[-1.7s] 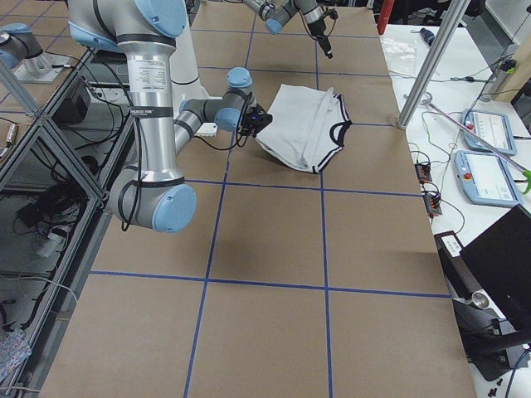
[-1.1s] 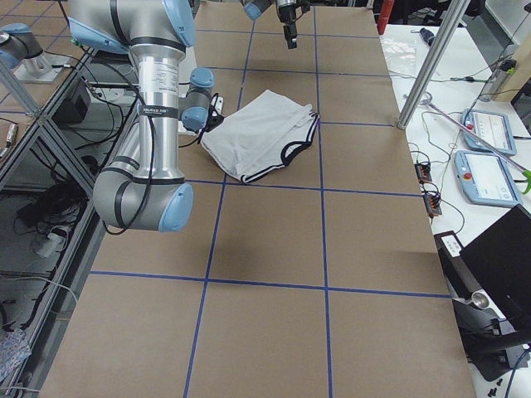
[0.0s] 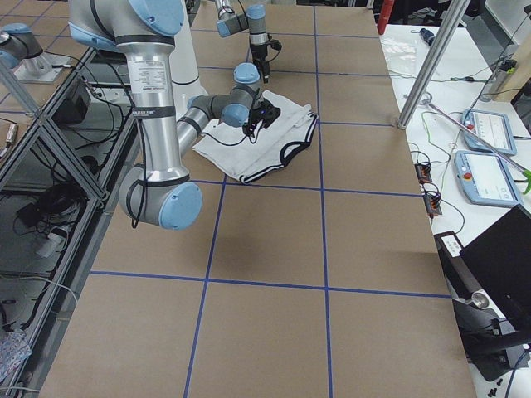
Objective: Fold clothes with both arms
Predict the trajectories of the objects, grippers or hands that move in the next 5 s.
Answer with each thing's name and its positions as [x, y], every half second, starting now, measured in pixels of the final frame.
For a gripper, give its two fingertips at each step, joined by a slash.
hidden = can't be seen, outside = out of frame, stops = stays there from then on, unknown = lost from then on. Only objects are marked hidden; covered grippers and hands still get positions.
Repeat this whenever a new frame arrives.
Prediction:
grey T-shirt with black trim: [258, 136] [258, 136] [258, 136] [258, 136] [258, 136] [258, 136] [261, 135] [271, 131] [282, 127] [294, 123] [305, 120]
robot's left gripper: [259, 82]/[266, 87] [262, 88]/[267, 92] [264, 89]/[268, 93] [265, 91]/[268, 94] [266, 91]/[269, 94] [265, 91]/[268, 94] [265, 92]/[268, 95] [273, 90]/[273, 91] [308, 85]/[308, 85] [348, 87]/[349, 87] [355, 90]/[355, 91]
robot's right gripper: [274, 123]/[261, 137] [290, 119]/[278, 135] [292, 121]/[281, 136] [293, 121]/[281, 136] [293, 121]/[281, 137] [293, 122]/[281, 137] [293, 122]/[281, 137] [294, 122]/[282, 137] [295, 121]/[283, 136] [295, 118]/[284, 133] [295, 114]/[285, 130]

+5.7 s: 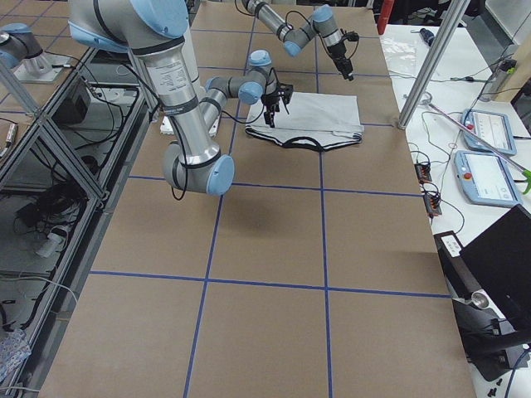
robot's left gripper: [348, 81]/[353, 83] [342, 73]/[346, 74] [340, 71]/[344, 72] [340, 71]/[344, 72] [340, 71]/[344, 72] [340, 71]/[344, 72] stops
robot's right gripper: [280, 113]/[275, 128] [266, 115]/[266, 126] [265, 114]/[267, 123] [265, 119]/[266, 128] [264, 123]/[266, 131] [263, 130]/[265, 139] [261, 142]/[264, 150] [265, 138]/[269, 147] [278, 121]/[282, 131] [292, 121]/[297, 130] [295, 126]/[300, 134]

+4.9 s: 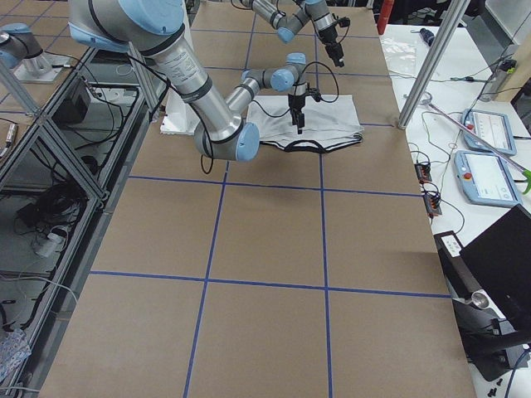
robot's right gripper: [295, 125]/[300, 134] [295, 127]/[300, 136] [295, 127]/[300, 135] [295, 128]/[300, 137] [296, 130]/[301, 139] [300, 141]/[306, 150] [300, 132]/[305, 143] [286, 120]/[282, 133] [278, 121]/[266, 133] [268, 123]/[256, 135] [265, 126]/[252, 138]

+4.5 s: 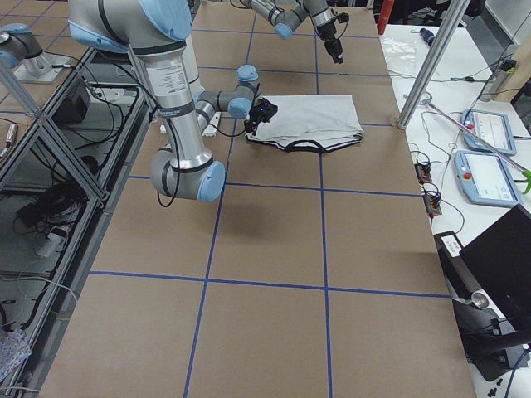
robot's left gripper: [337, 64]/[341, 65] [337, 64]/[341, 64] [337, 63]/[341, 64] [337, 63]/[341, 64] [337, 62]/[341, 63] [337, 62]/[341, 62] [328, 58]/[332, 59] [297, 70]/[302, 70] [267, 81]/[273, 82] [251, 88]/[257, 91] [241, 93]/[246, 96]
robot's right gripper: [268, 123]/[256, 135] [265, 127]/[252, 138] [263, 129]/[251, 140] [262, 130]/[250, 141] [258, 133]/[253, 139] [256, 133]/[255, 134] [254, 128]/[253, 129] [249, 125]/[248, 126] stops

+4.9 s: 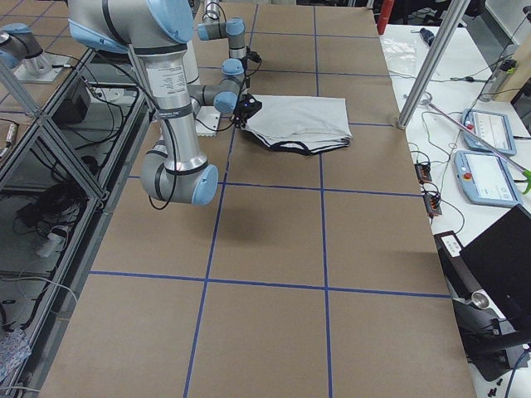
grey T-shirt with black trim: [295, 124] [295, 124] [295, 124] [295, 124] [295, 124] [289, 123] [284, 120] [285, 120] [291, 122] [296, 124] [297, 125]
robot's left gripper: [241, 93]/[246, 96] [240, 94]/[244, 98] [240, 95]/[244, 98] [240, 96]/[244, 99] [242, 98]/[242, 98] [241, 94]/[241, 94] [235, 77]/[235, 77] [246, 68]/[246, 68] [273, 67]/[273, 67] [293, 71]/[293, 71] [299, 78]/[300, 78]
robot's right gripper: [245, 126]/[244, 127] [245, 126]/[244, 127] [245, 126]/[244, 127] [245, 126]/[244, 127] [245, 126]/[244, 127] [243, 126]/[242, 127] [233, 117]/[231, 118] [249, 105]/[247, 106] [280, 106]/[278, 107] [295, 109]/[293, 110] [305, 114]/[304, 115]

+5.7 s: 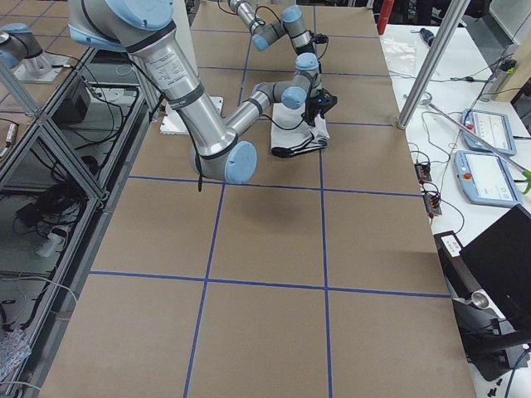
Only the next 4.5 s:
robot's left gripper: [313, 84]/[313, 84] [333, 75]/[337, 76] [335, 70]/[337, 72] [339, 45]/[338, 48] [343, 7]/[341, 11] outside outside outside outside outside
robot's right gripper: [317, 119]/[311, 124] [344, 123]/[332, 137] [351, 142]/[343, 158] [354, 180]/[352, 199] [347, 220]/[352, 246] [336, 237]/[345, 264] [319, 240]/[326, 268] [307, 244]/[314, 272] stops

